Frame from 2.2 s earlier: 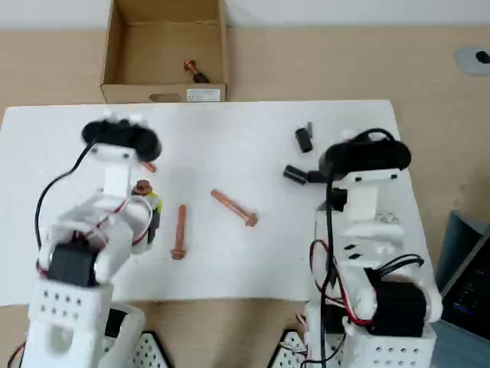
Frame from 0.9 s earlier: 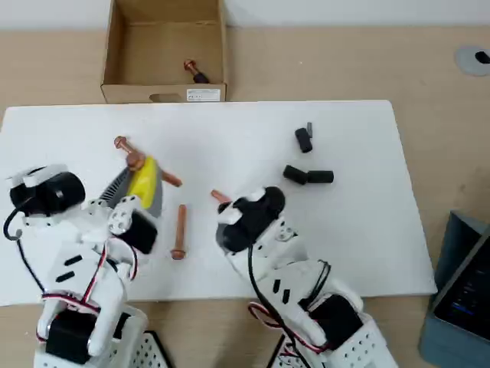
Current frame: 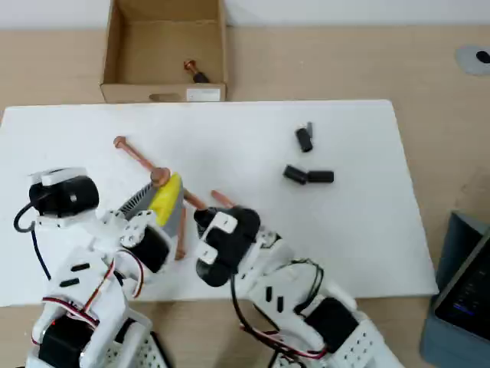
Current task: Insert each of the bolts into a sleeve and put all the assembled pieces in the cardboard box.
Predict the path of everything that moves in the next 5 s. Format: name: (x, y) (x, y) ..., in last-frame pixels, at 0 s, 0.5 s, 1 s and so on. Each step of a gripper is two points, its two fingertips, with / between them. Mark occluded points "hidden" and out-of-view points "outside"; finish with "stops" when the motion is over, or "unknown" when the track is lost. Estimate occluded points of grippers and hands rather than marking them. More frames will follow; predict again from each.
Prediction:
copper bolt: (181, 191) (181, 191) (182, 193) (192, 203) (205, 214) (209, 215) (217, 215) (257, 202) hidden hidden hidden
left gripper: (157, 182)/(177, 174) (157, 182)/(177, 174) (159, 184)/(178, 176) (173, 195)/(191, 189) (188, 205)/(214, 203) (177, 196)/(205, 196) (152, 177)/(157, 178) (108, 201)/(113, 201) (112, 212)/(117, 212) stops
right gripper: (198, 217)/(212, 208) (201, 216)/(214, 206) (202, 215)/(216, 205) (202, 215)/(216, 205) (203, 216)/(217, 206) (205, 217)/(219, 207) (210, 218)/(224, 209) (248, 212)/(263, 205) (235, 163)/(250, 156) (209, 96)/(223, 89) (187, 63)/(201, 55)

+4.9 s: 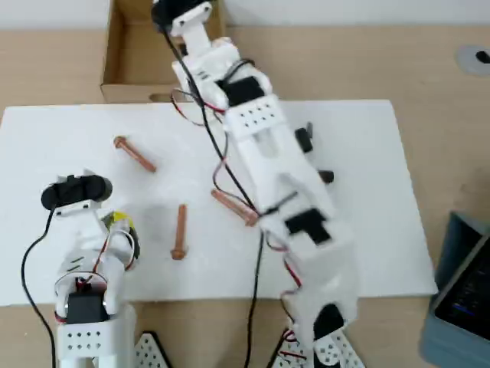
right gripper: (188, 61)/(201, 54) (185, 67)/(198, 59) (186, 71)/(201, 60) (184, 72)/(204, 57) (190, 64)/(210, 50) (214, 72)/(234, 57) (246, 90)/(267, 74) (277, 139)/(297, 123) (287, 173)/(306, 155) (289, 182)/(308, 163) (291, 182)/(302, 169)

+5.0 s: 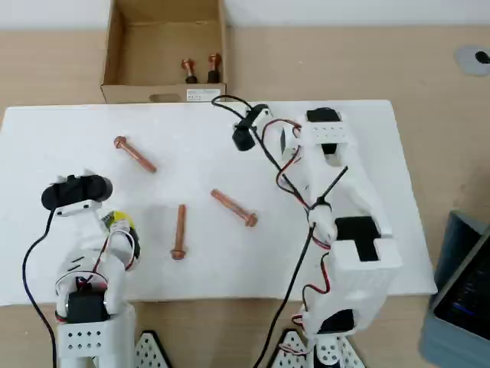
copper bolt: (135, 153) (135, 153) (135, 153) (135, 153) (135, 153) (135, 153) (135, 153) (135, 153) (135, 153) (138, 151) (122, 140)
left gripper: (112, 212)/(117, 212) (112, 212)/(117, 212) (112, 212)/(117, 212) (106, 209)/(112, 209) (93, 181)/(99, 181) (100, 172)/(110, 167) (107, 162)/(122, 153) (114, 158)/(132, 146) (120, 156)/(139, 143) (126, 151)/(137, 142) (110, 136)/(121, 128)
right gripper: (291, 182)/(302, 169) (289, 172)/(299, 159) (289, 156)/(301, 145) (295, 154)/(308, 143) (300, 192)/(313, 181) (302, 195)/(315, 184) (303, 198)/(316, 188) (303, 199)/(316, 189) (303, 199)/(316, 189) (303, 199)/(316, 189) (304, 203)/(317, 193)

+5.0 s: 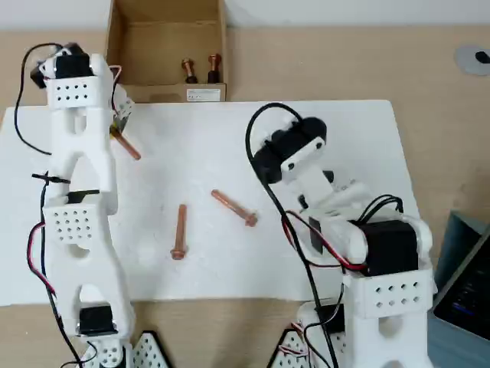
copper bolt: (122, 140) (154, 135) (165, 160) (157, 180) (160, 191) (169, 194) (178, 198) (187, 205) (194, 215) (201, 223) (202, 225)
left gripper: (110, 136)/(121, 128) (142, 122)/(154, 117) (153, 142)/(168, 139) (147, 173)/(163, 170) (148, 186)/(165, 182) (154, 187)/(172, 182) (160, 188)/(179, 182) (168, 196)/(187, 190) (178, 208)/(197, 203) (185, 217)/(208, 213) (183, 215)/(218, 212)
right gripper: (304, 203)/(317, 193) (328, 203)/(342, 195) (335, 210)/(351, 205) (321, 204)/(336, 200) (292, 208)/(307, 203) (253, 219)/(268, 212) (215, 230)/(229, 220) (200, 234)/(214, 223) stops

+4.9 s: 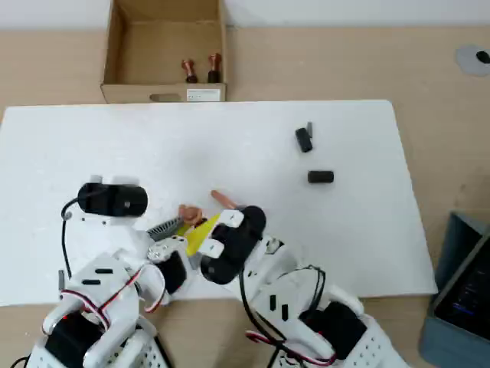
copper bolt: (202, 225) hidden (239, 209) (250, 176) hidden hidden hidden hidden hidden (142, 82) (142, 87)
black sleeve: (208, 230) hidden hidden hidden hidden hidden hidden hidden hidden (151, 84) (151, 90)
left gripper: (184, 218)/(219, 214) (178, 202)/(213, 204) (120, 194)/(126, 194) (106, 224)/(112, 224) stops
right gripper: (201, 234)/(215, 222) (202, 234)/(216, 222) (231, 219)/(245, 209) (240, 186)/(256, 178) (202, 96)/(217, 88) (171, 56)/(185, 48) (158, 71)/(171, 62) (154, 79)/(167, 63) (151, 80)/(166, 59) (159, 70)/(178, 49) (196, 67)/(218, 47)

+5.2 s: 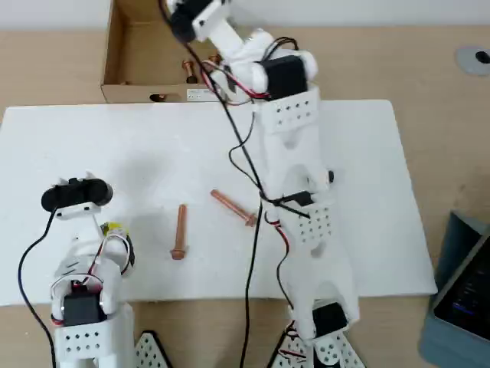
left gripper: (106, 224)/(112, 224) (106, 224)/(112, 224) (106, 224)/(112, 224) (106, 224)/(112, 224) (106, 224)/(112, 224) (106, 224)/(112, 224) (106, 224)/(112, 224) (106, 224)/(112, 224) (103, 212)/(109, 212) (116, 215)/(123, 215) (132, 222)/(139, 223)
right gripper: (215, 67)/(238, 49) (255, 84)/(278, 68) (282, 125)/(305, 111) (289, 137)/(313, 124) (292, 140)/(316, 130) (295, 142)/(317, 134) (297, 142)/(313, 137) (304, 125)/(320, 120) (314, 132)/(330, 127) (317, 167)/(332, 162) (317, 185)/(332, 179)

